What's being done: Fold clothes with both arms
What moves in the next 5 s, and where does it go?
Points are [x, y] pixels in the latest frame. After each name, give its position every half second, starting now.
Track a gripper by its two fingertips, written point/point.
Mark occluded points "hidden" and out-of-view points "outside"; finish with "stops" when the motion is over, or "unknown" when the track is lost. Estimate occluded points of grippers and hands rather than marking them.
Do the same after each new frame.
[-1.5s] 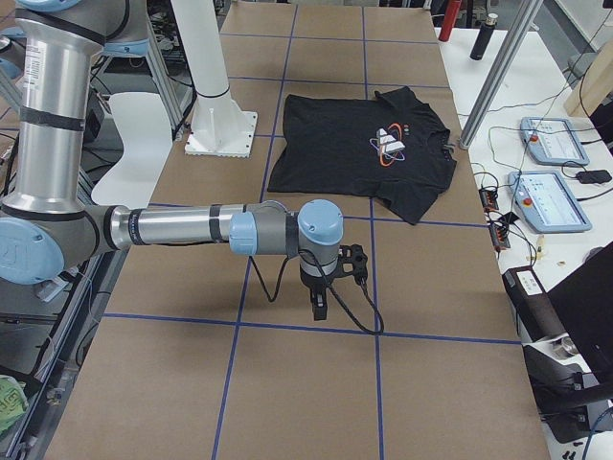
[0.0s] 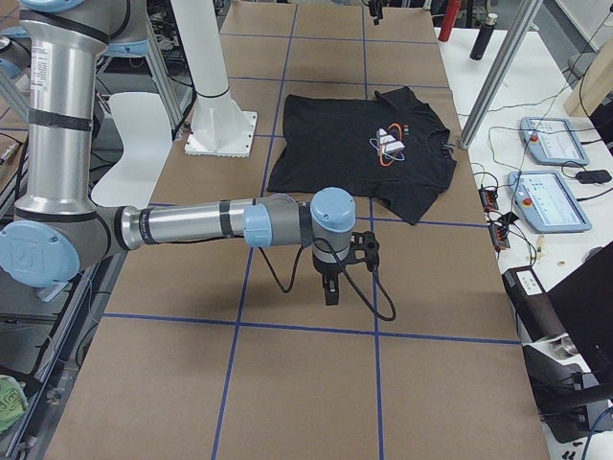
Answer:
robot's left gripper: [380, 21]/[375, 26] [393, 51]/[391, 58] [403, 69]/[402, 77] [410, 73]/[410, 82] [407, 84]/[407, 91] [406, 87]/[406, 92] [407, 89]/[407, 90] [407, 90]/[407, 90] [406, 102]/[406, 102] [406, 115]/[406, 115] [406, 116]/[408, 118]

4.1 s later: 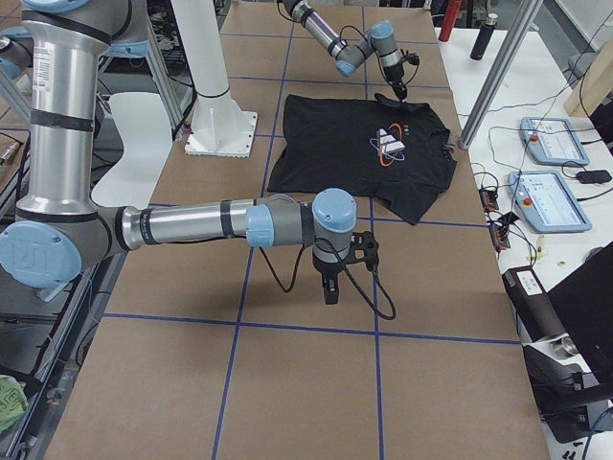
robot's left gripper: [404, 107]/[404, 107] [406, 117]/[406, 117] [404, 114]/[407, 117] [384, 95]/[387, 101] [364, 76]/[364, 81] [353, 66]/[350, 71] stops
robot's right gripper: [325, 267]/[329, 298] [325, 267]/[329, 298] [328, 265]/[332, 296] [363, 249]/[367, 279] [396, 230]/[400, 256] [415, 211]/[417, 234] [416, 206]/[418, 228] [415, 208]/[417, 226] [414, 212]/[415, 227] [414, 216]/[415, 225] [418, 216]/[418, 217]

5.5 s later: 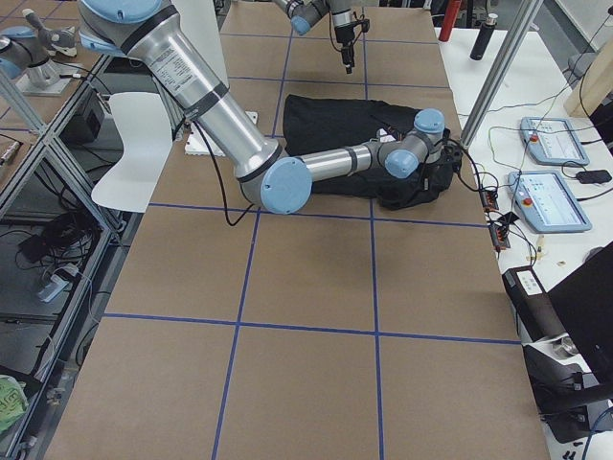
robot's left gripper: [352, 69]/[349, 74] [352, 69]/[349, 74] [352, 69]/[349, 74] [352, 69]/[349, 75] [352, 69]/[349, 75] [348, 74]/[344, 79] [335, 82]/[332, 88] [315, 85]/[312, 91] [298, 91]/[294, 97] [292, 92]/[287, 97] [290, 95]/[285, 100]
robot's right gripper: [424, 188]/[424, 189] [420, 160]/[420, 160] [417, 151]/[417, 151] [414, 150]/[414, 151] [413, 141]/[412, 149] [399, 129]/[395, 146] [364, 150]/[360, 168] [318, 164]/[313, 183] [301, 164]/[296, 182] stops

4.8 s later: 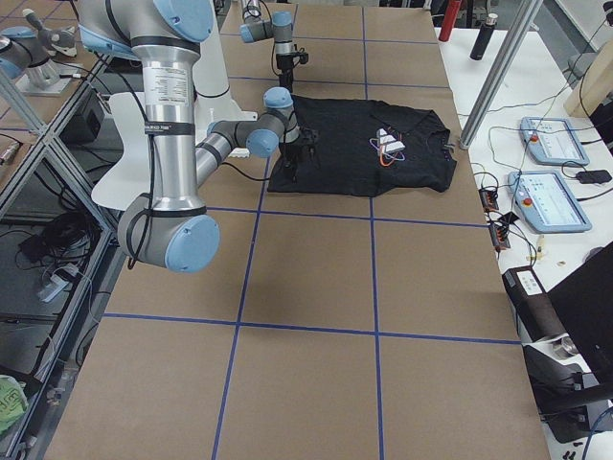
robot's right gripper: [300, 163]/[295, 182] [301, 163]/[295, 182] [301, 163]/[295, 182] [301, 164]/[295, 182] [301, 164]/[295, 182] [301, 164]/[295, 182] [301, 164]/[295, 182] [301, 164]/[295, 183] [300, 164]/[295, 182] [296, 165]/[290, 183] [287, 167]/[280, 185]

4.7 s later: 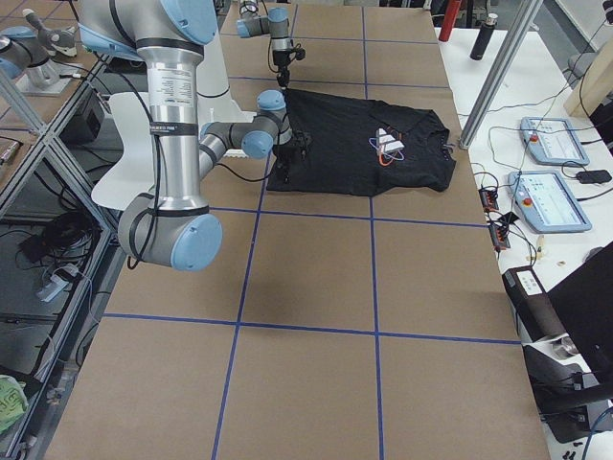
black printed t-shirt: [360, 146] [360, 145] [359, 145] [359, 145] [359, 145] [359, 144] [358, 143] [350, 141] [332, 137] [324, 136] [331, 138]
robot's left gripper: [285, 96]/[285, 96] [285, 96]/[285, 96] [286, 94]/[286, 94] [286, 94]/[286, 94] [286, 94]/[286, 94] [286, 94]/[286, 94] [286, 94]/[286, 94] [281, 86]/[280, 86] [262, 77]/[262, 77] [252, 70]/[252, 70] [276, 70]/[276, 70]
robot's right gripper: [293, 165]/[287, 183] [282, 170]/[274, 189] [272, 177]/[266, 192] [270, 183]/[268, 190] [270, 184]/[268, 190] [270, 187]/[268, 192] [269, 185]/[268, 186] [259, 174]/[258, 174] [234, 151]/[233, 152] [229, 134]/[229, 135] [258, 137]/[258, 138]

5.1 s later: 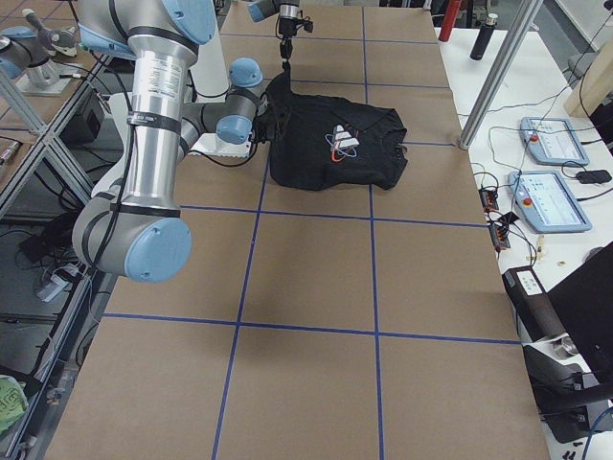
black printed t-shirt: [332, 138] [337, 139] [342, 139] [347, 139] [352, 140] [356, 140] [358, 141] stops
robot's left gripper: [284, 70]/[284, 70] [306, 66]/[306, 66] [331, 68]/[331, 68] [354, 75]/[354, 75] [367, 80]/[367, 80] [378, 87]/[378, 87] [385, 92]/[385, 92] [389, 97]/[389, 97] [387, 91]/[386, 96] [363, 77]/[359, 82] [342, 86]/[337, 91]
robot's right gripper: [264, 139]/[264, 140] [281, 150]/[281, 151] [305, 155]/[305, 155] [333, 158]/[333, 159] [355, 159]/[355, 160] [374, 167]/[374, 168] [385, 175]/[385, 176] [386, 184]/[386, 185] [392, 172]/[389, 182] [384, 161]/[378, 181] [369, 160]/[365, 180]

